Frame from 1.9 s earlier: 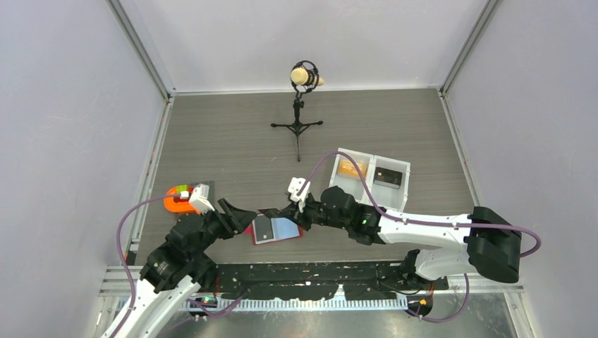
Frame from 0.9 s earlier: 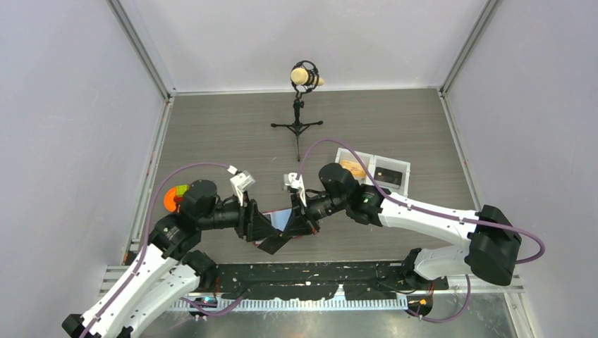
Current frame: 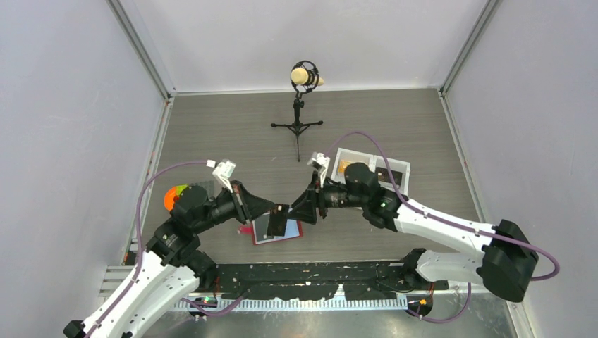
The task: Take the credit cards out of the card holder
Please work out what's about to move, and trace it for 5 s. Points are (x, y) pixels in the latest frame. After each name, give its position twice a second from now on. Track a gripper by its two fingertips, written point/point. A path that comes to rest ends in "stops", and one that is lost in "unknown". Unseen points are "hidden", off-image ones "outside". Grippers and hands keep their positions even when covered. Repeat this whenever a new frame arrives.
black credit card: (278, 220) (275, 195) (271, 181) (269, 177) (295, 166) (355, 160) (385, 172) stops
robot's left gripper: (273, 203)/(274, 203) (259, 183)/(259, 183) (254, 174)/(254, 173) (252, 174)/(252, 173) (249, 189)/(252, 175) (237, 194)/(255, 188) (234, 200)/(257, 204) (233, 204)/(257, 208) stops
robot's right gripper: (288, 215)/(292, 205) (297, 195)/(303, 192) (288, 183)/(293, 184) (280, 180)/(280, 180) (306, 165)/(307, 165) (367, 156)/(367, 156) (394, 167)/(394, 167) (402, 164)/(403, 164) (400, 164)/(400, 164) (397, 165)/(397, 165) (395, 166)/(396, 166)

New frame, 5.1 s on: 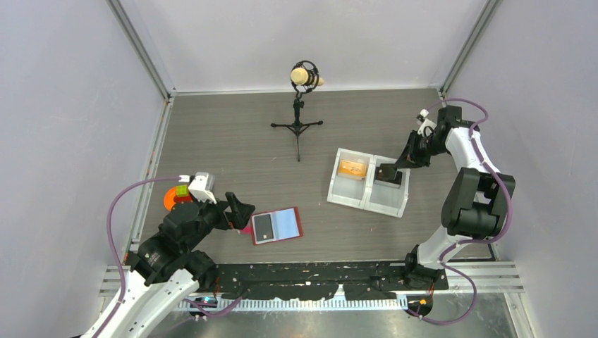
robot's left gripper: (229, 202)/(254, 205) (229, 203)/(253, 206) (228, 204)/(253, 207) (227, 204)/(252, 207) (227, 204)/(252, 207) (225, 204)/(250, 206) (224, 204)/(250, 206) (223, 204)/(249, 205) (222, 204)/(248, 205) (230, 211)/(255, 210) (245, 227)/(258, 225)
robot's right gripper: (395, 166)/(396, 167) (399, 163)/(401, 164) (405, 147)/(409, 149) (392, 164)/(395, 165) (388, 189)/(389, 190) (383, 191)/(383, 191) (384, 189)/(384, 189) (387, 183)/(387, 183) (386, 173)/(386, 173) (334, 177)/(339, 177) (283, 208)/(288, 206)

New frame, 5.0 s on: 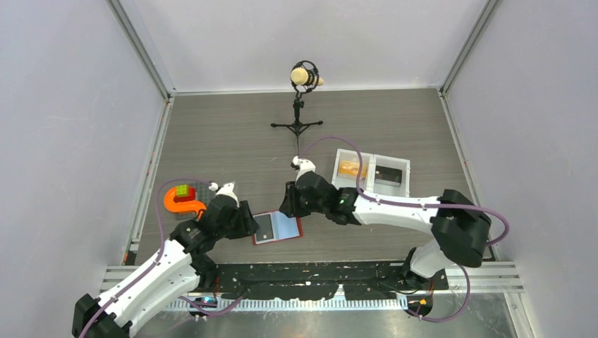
robot's left gripper: (246, 227)/(257, 225) (250, 226)/(255, 225) (252, 227)/(255, 227) (252, 227)/(254, 227) (253, 228)/(254, 227) (253, 228)/(254, 228) (254, 228)/(255, 228) stops
robot's right gripper: (281, 208)/(287, 207) (267, 219)/(271, 218) (270, 222)/(273, 222) (273, 225)/(275, 224) (272, 225)/(274, 225) (271, 225)/(273, 225) (271, 224)/(273, 225) (269, 221)/(270, 221) (272, 222)/(273, 222) (282, 221)/(282, 221) (289, 215)/(289, 215)

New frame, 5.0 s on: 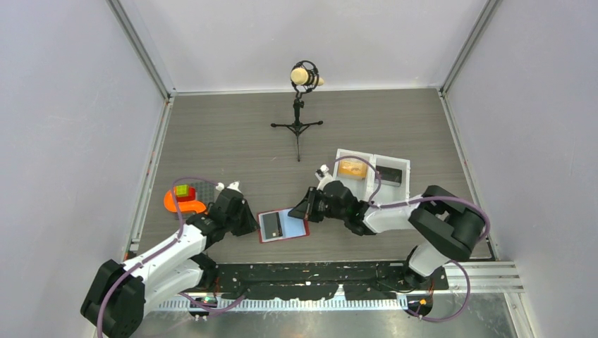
black credit card: (272, 225) (272, 226) (274, 225) (274, 225) (274, 225) (275, 225) (281, 223) (284, 222) (286, 221) (289, 217) (289, 208)
robot's left gripper: (258, 227)/(259, 226) (258, 228)/(260, 227) (261, 224)/(263, 224) (262, 227)/(264, 227) (262, 227)/(264, 227) (262, 227)/(264, 227) (263, 227)/(264, 226) (264, 226)/(265, 225) (264, 225)/(265, 225) (263, 226)/(265, 225) (259, 213)/(272, 210)
robot's right gripper: (290, 213)/(290, 213) (282, 217)/(285, 217) (280, 220)/(284, 220) (279, 221)/(283, 221) (277, 221)/(280, 221) (283, 219)/(283, 219) (288, 217)/(288, 217) (290, 217)/(291, 217) (288, 217)/(289, 217) (295, 212)/(296, 212) (297, 203)/(297, 203)

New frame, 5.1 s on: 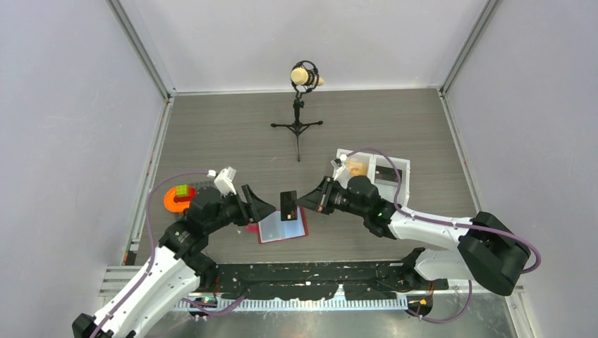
black credit card: (289, 205) (278, 206) (277, 211) (285, 232) (284, 234) (293, 229) (331, 197) (370, 164) (391, 156) (390, 164) (388, 167)
robot's left gripper: (262, 210)/(274, 207) (270, 211)/(278, 209) (277, 214)/(277, 214) (283, 233)/(283, 233) (283, 236)/(283, 236) (281, 237)/(283, 238) (271, 226)/(283, 232) (261, 221)/(277, 228) (256, 222)/(273, 229) stops
robot's right gripper: (296, 202)/(297, 202) (285, 202)/(285, 202) (292, 207)/(295, 207) (294, 205)/(297, 201) (292, 223)/(293, 219) (289, 224)/(289, 224) (307, 192)/(307, 192) (375, 148)/(375, 149) (402, 153)/(402, 153) (399, 161)/(399, 161) (397, 163)/(397, 164)

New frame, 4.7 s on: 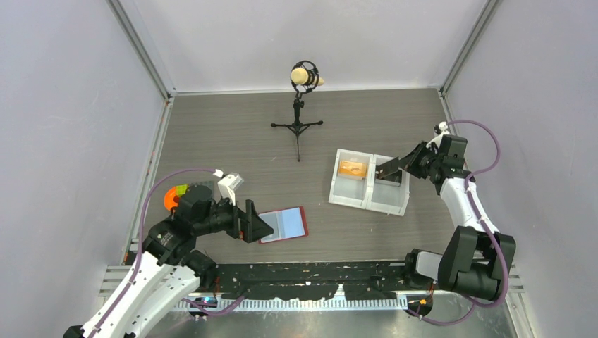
robot's left gripper: (255, 221)/(273, 229) (255, 221)/(273, 229) (255, 221)/(273, 229) (248, 216)/(269, 221) (246, 225)/(265, 223) (236, 226)/(254, 222) (251, 224)/(252, 224) stops
robot's right gripper: (398, 163)/(398, 164) (396, 164)/(396, 164) (397, 163)/(400, 165) (404, 153)/(408, 156) (364, 160)/(371, 162) (312, 196)/(324, 195) (288, 213)/(303, 209) (265, 227)/(283, 220) (263, 228)/(279, 222) (266, 226)/(279, 221) (270, 221)/(284, 217)

